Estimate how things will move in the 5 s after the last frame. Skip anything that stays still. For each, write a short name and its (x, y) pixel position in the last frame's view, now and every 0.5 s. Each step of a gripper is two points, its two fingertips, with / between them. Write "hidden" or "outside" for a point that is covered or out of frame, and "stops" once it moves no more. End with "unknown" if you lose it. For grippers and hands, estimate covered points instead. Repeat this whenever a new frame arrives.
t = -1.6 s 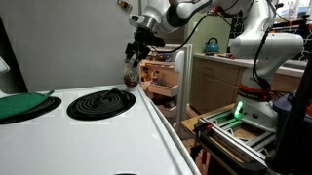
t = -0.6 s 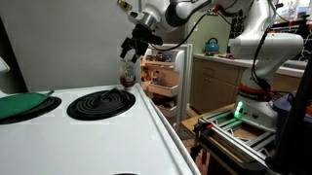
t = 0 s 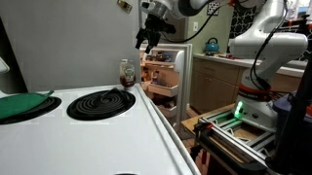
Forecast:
gripper: (138, 50)/(147, 54) (142, 49)/(150, 54) (150, 46)/(156, 50) (170, 38)/(174, 41) (172, 37)/(174, 40) (180, 35)/(178, 38) (184, 34)/(180, 36) (187, 36)/(181, 37) (185, 41)/(179, 40) (184, 43)/(178, 41) (185, 45)/(178, 43)

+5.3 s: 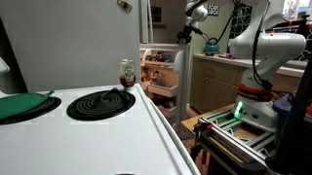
white refrigerator door: (165, 84) (163, 85) (161, 85) (159, 85) (158, 85) (157, 85) (153, 85) (149, 84) stops
gripper: (184, 46)/(178, 44) (182, 47)/(176, 43) (177, 48)/(173, 41) (174, 46)/(171, 39) (175, 46)/(171, 38) (171, 47)/(170, 40) (163, 48)/(165, 41) (153, 49)/(158, 41) (154, 47)/(160, 41) (156, 49)/(162, 43) (165, 43)/(170, 39)

